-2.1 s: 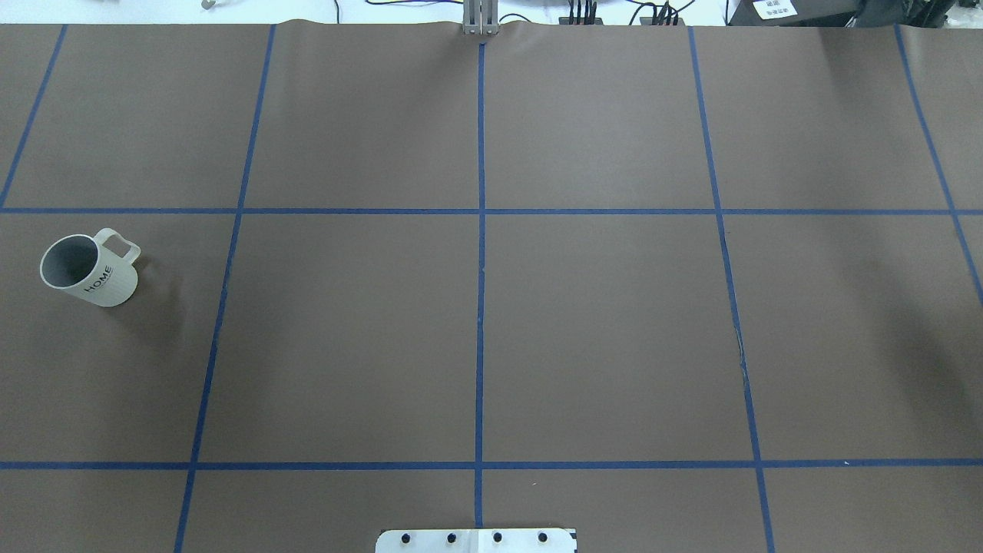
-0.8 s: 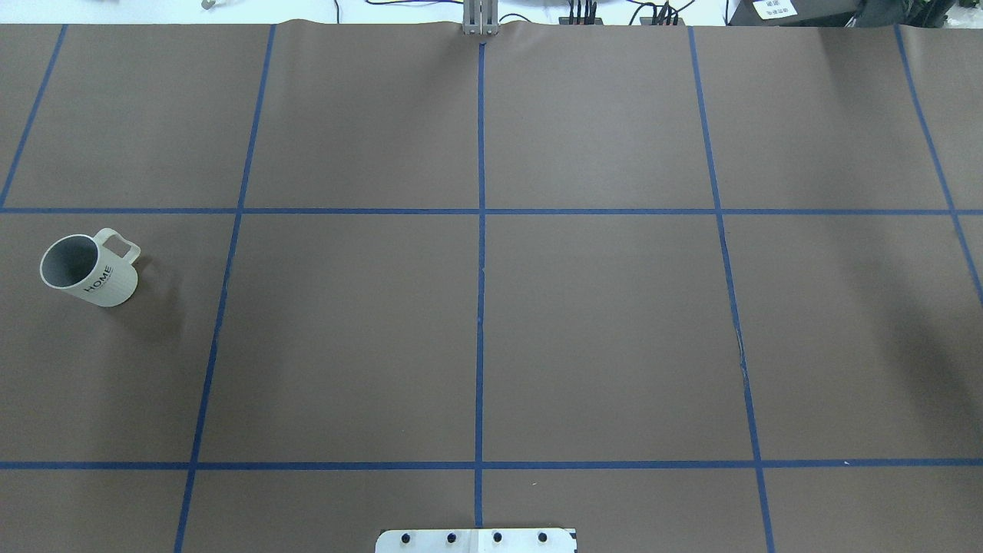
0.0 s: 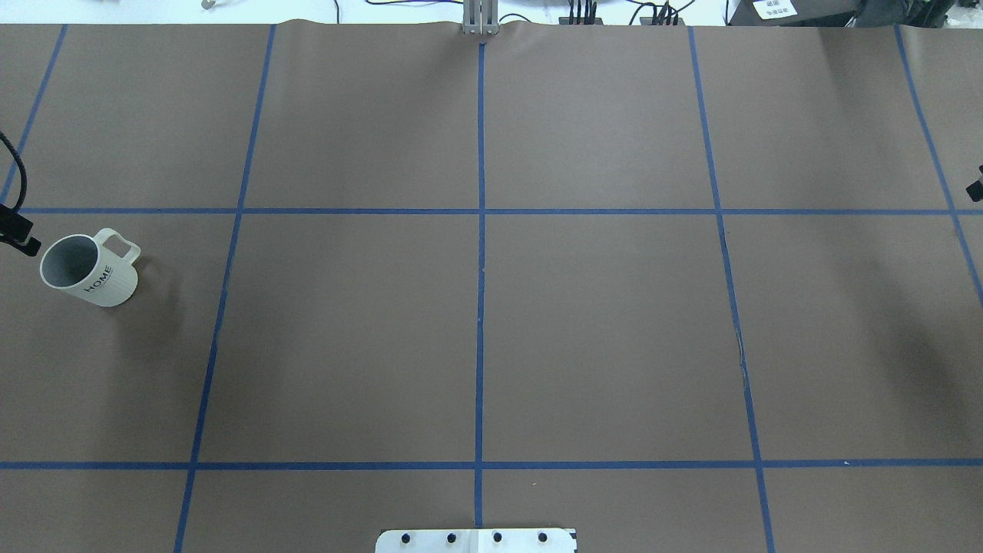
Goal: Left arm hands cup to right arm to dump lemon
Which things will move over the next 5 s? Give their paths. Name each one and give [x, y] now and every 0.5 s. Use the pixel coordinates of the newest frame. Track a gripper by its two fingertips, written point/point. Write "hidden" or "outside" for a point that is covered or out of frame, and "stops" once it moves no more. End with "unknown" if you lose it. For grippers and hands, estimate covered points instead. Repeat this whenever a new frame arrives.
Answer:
white HOME mug: [92, 270] [92, 270] [92, 270] [92, 270] [101, 265] [110, 259] [266, 180] [403, 162] [496, 139] [500, 130] [504, 128]
robot's left gripper: outside/[35, 251] outside/[48, 261] [2, 256]/[59, 263] [17, 254]/[69, 261] [47, 265]/[70, 268] [120, 222]/[122, 222] [275, 185]/[278, 184] [421, 162]/[423, 161] [475, 149]/[477, 148] [476, 137]/[478, 136] [470, 123]/[472, 121]
robot's right gripper: [974, 197]/outside [962, 197]/outside [959, 199]/outside [953, 202]/outside [951, 204]/outside [949, 202]/outside [925, 180]/[975, 166] [815, 157]/[864, 140] [692, 170]/[737, 150] [589, 192]/[638, 168] [527, 219]/[578, 196]

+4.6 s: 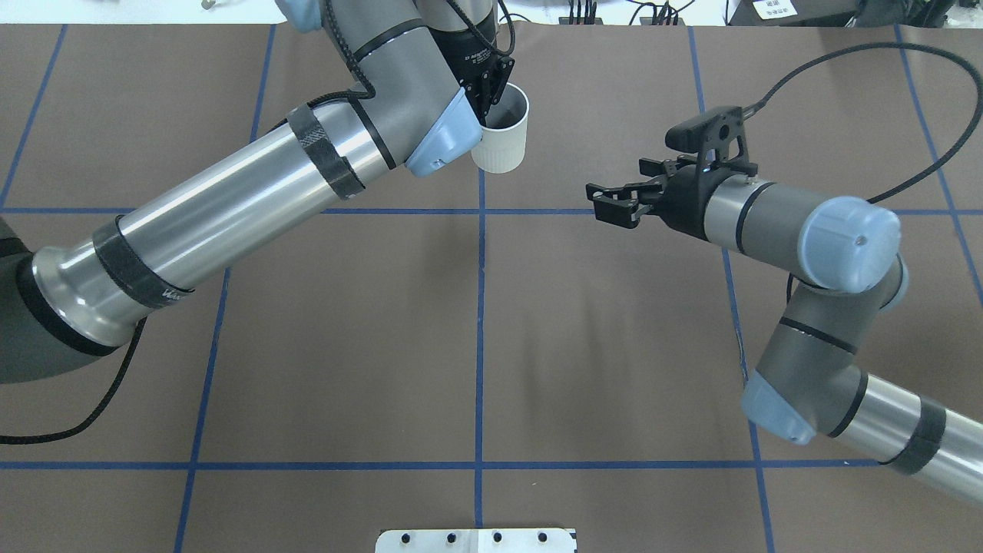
white HOME mug: [501, 128] [505, 128] [509, 128] [518, 135] [531, 150] [541, 162] [545, 168] [559, 173] [611, 177] [693, 170] [841, 137]
robot's left gripper: [475, 132]/[477, 130] [470, 122]/[472, 120] [479, 129]/[481, 128] [493, 147]/[494, 145] [503, 164]/[505, 162] [511, 180]/[513, 178] [516, 188]/[518, 186] [508, 193]/[529, 177] [463, 159]/[524, 110] [439, 138]/[500, 88] [438, 140]/[499, 91]
robot's right gripper: [563, 201]/[613, 177] [517, 219]/[567, 196] [506, 200]/[563, 179] [505, 183]/[565, 163] [505, 186]/[566, 167] [506, 189]/[566, 169] [506, 190]/[565, 171] [505, 195]/[560, 177] [519, 197]/[573, 180] [650, 195]/[696, 182] [798, 133]/[837, 133]

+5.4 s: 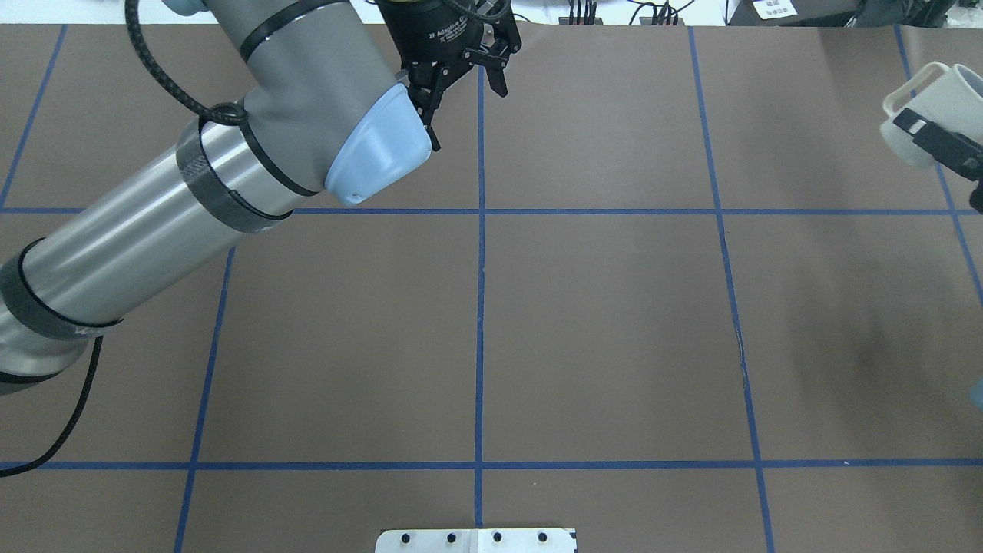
robot's left gripper: [436, 144]/[497, 95] [427, 143]/[487, 96] [431, 132]/[492, 84] [435, 113]/[499, 64] [438, 88]/[506, 39] [432, 62]/[502, 11] [428, 55]/[500, 3] [424, 50]/outside [420, 49]/outside [421, 52]/[493, 2] [420, 64]/[491, 16]
robot's right gripper: [898, 115]/[925, 128] outside outside outside outside outside outside outside outside outside outside

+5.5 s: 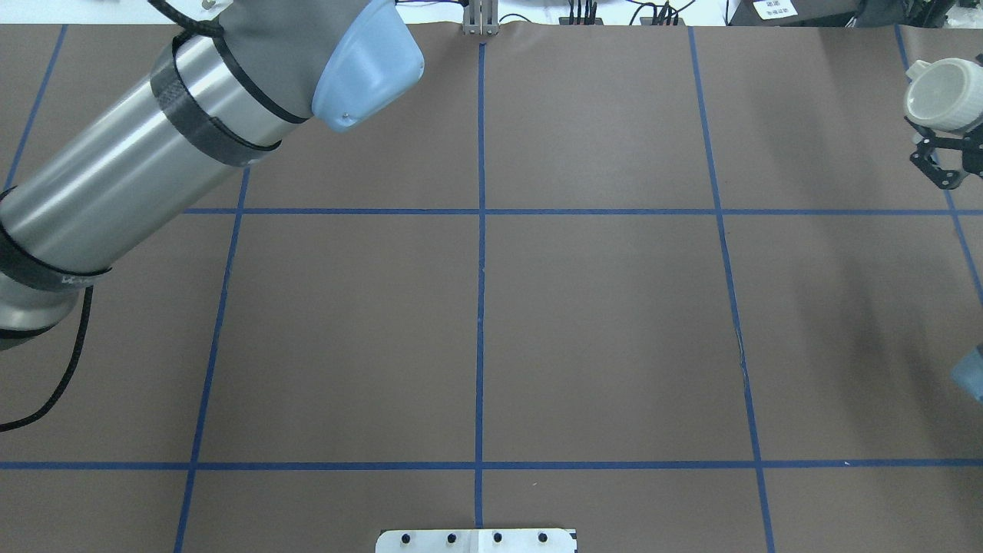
white HOME mug: [945, 95] [826, 91] [707, 88] [597, 91] [531, 126] [516, 146] stops
robot's left gripper: [388, 45]/[457, 4] [366, 35]/outside [390, 52]/[457, 17] [409, 67]/[476, 33] [427, 102]/[493, 70] [446, 142]/[505, 116] [461, 150]/[500, 132] [464, 151]/[501, 135] [470, 158]/[500, 144] [476, 158]/[495, 149] [487, 153]/[490, 152]
robot's right gripper: [976, 58]/[914, 111] [782, 67]/[763, 112] [637, 81]/[663, 102] [553, 119]/[601, 109] [501, 154]/[552, 134] [483, 172]/[535, 153] [480, 163]/[534, 148] stops

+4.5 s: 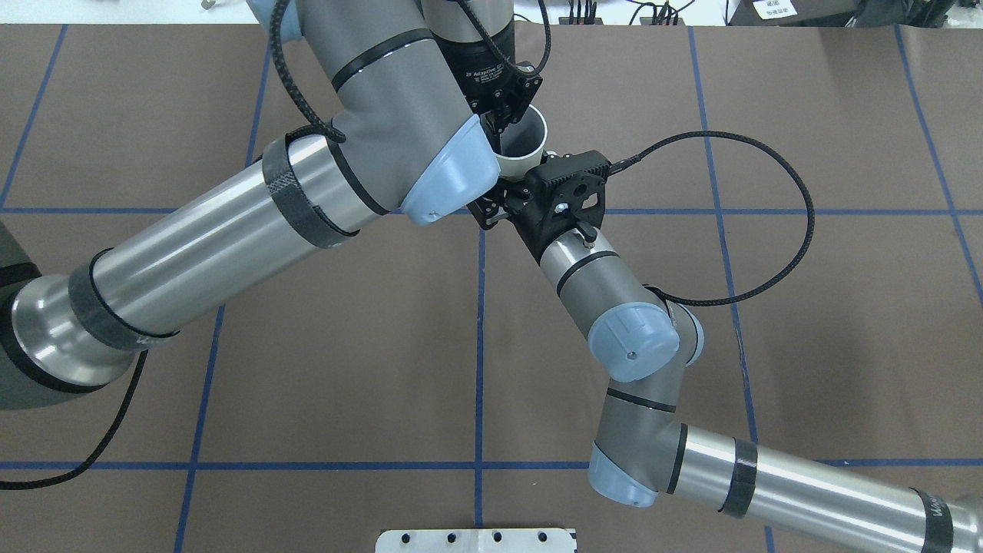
white HOME mug: [516, 144] [521, 142] [523, 133] [488, 71] [387, 78] [247, 175] [152, 249] [120, 273] [90, 296] stops
robot's left gripper: [476, 158]/[495, 149] [487, 153]/[490, 152] [489, 138]/[492, 137] [463, 64]/[466, 62] [349, 81]/[352, 80] [192, 187]/[196, 187] [94, 245]/[97, 246] [53, 273]/[56, 274] [44, 280]/[54, 282] outside/[25, 231] outside
robot's right gripper: [473, 163]/[529, 148] [474, 164]/[531, 149] [473, 189]/[532, 171] [484, 194]/[542, 176] [540, 172]/[597, 154] [648, 140]/[697, 122] [753, 96]/[803, 78] [838, 130]/[899, 110] [870, 171]/[933, 155] [897, 164]/[962, 153] [981, 170]/outside

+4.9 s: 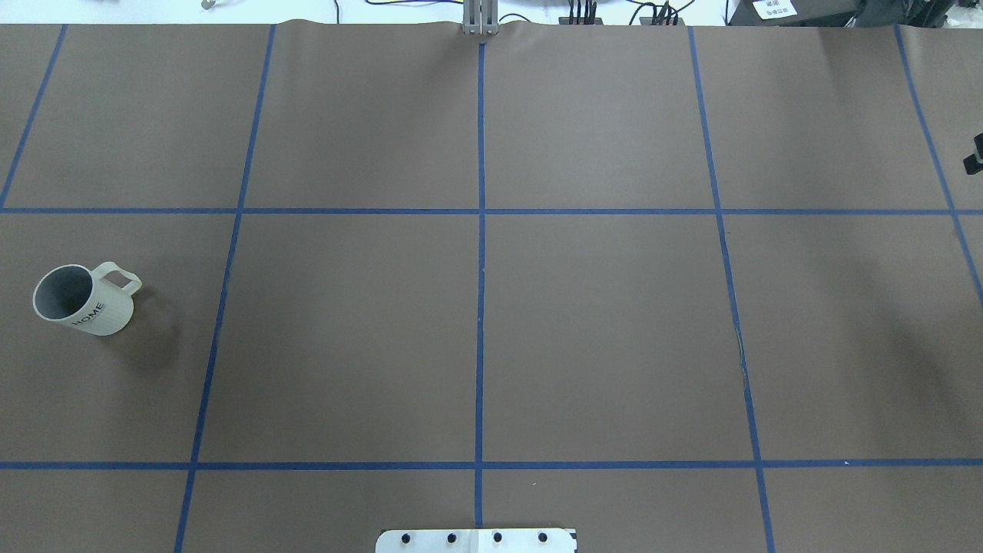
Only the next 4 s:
robot's right gripper: [967, 170]/outside outside outside outside outside outside outside outside outside

